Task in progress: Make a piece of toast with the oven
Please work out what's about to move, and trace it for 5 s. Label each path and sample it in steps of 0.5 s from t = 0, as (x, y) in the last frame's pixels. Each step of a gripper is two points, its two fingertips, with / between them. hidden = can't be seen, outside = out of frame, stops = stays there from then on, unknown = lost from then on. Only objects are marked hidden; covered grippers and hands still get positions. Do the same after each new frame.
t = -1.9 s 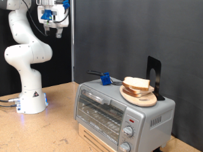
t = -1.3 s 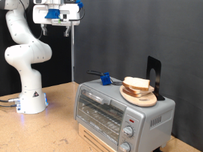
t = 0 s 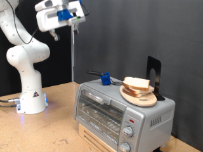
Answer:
glass oven door with handle: (99, 113) (99, 113) (99, 113) (99, 113) (99, 113) (99, 113) (99, 113) (92, 117) (87, 125) (84, 131) (81, 139)
gripper: (59, 40)/(75, 34) (64, 39)/(80, 33) (64, 54)/(81, 47) (63, 68)/(79, 59) (65, 71)/(81, 61) (69, 89)/(85, 81) (70, 98)/(86, 91) (54, 106)/(71, 99) (37, 119)/(57, 114) (30, 126)/(49, 120) (20, 138)/(40, 135)

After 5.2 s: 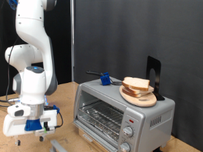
gripper: (20, 144)/(40, 140) (24, 148)/(44, 142) (23, 133)/(42, 126) (18, 126)/(38, 120) (17, 121)/(37, 115) (26, 107)/(44, 96) (27, 88)/(46, 76) (33, 80)/(51, 67) (56, 65)/(71, 50) (69, 54)/(81, 42) (75, 53)/(85, 45)

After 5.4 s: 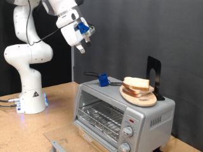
gripper: (84, 52)/(89, 46) (89, 52)/(92, 48) (92, 56)/(95, 52) (94, 57)/(97, 53) (99, 63)/(100, 60) (103, 69)/(104, 65) (104, 73)/(105, 68) (102, 74)/(103, 69) (103, 77)/(104, 73) (103, 79)/(103, 74) (103, 83)/(104, 77)

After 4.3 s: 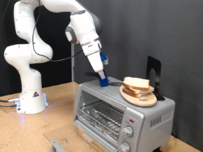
spatula with blue grip block: (105, 80) (105, 80) (105, 80) (105, 79) (105, 79) (105, 79) (105, 77) (104, 72) (105, 67) (99, 66) (95, 67)
gripper: (103, 78)/(103, 73) (102, 81)/(103, 76) (104, 84)/(104, 78) (105, 83)/(106, 77) (104, 84)/(105, 78) (104, 83)/(105, 78) (104, 81)/(105, 78) (103, 73)/(104, 70) (103, 70)/(105, 66) (93, 69)/(98, 65) (90, 70)/(95, 66)

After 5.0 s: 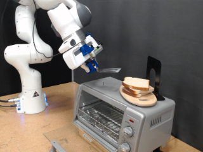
spatula with blue grip block: (95, 67) (89, 68) (84, 69) (83, 67) (84, 67) (88, 67) (92, 70) (95, 71) (97, 71) (99, 70) (100, 70)
gripper: (90, 70)/(95, 66) (80, 73)/(85, 68) (79, 73)/(84, 68) (78, 68)/(83, 63) (78, 69)/(83, 65) (83, 69)/(88, 65) (88, 72)/(93, 68) (90, 73)/(95, 68) (92, 73)/(97, 69) (94, 72)/(99, 68) (95, 72)/(100, 68)

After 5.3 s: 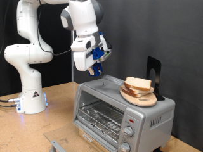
slice of white bread: (138, 84) (138, 84) (138, 84) (138, 84) (138, 84) (138, 84) (138, 84) (138, 83) (139, 83) (141, 84) (142, 85)
gripper: (94, 74)/(99, 69) (94, 74)/(99, 69) (95, 73)/(101, 69) (96, 73)/(102, 68) (96, 73)/(101, 69) (95, 75)/(100, 71) (96, 74)/(100, 70) (94, 72)/(99, 68) (94, 72)/(99, 68) (96, 72)/(101, 69) (98, 74)/(103, 70)

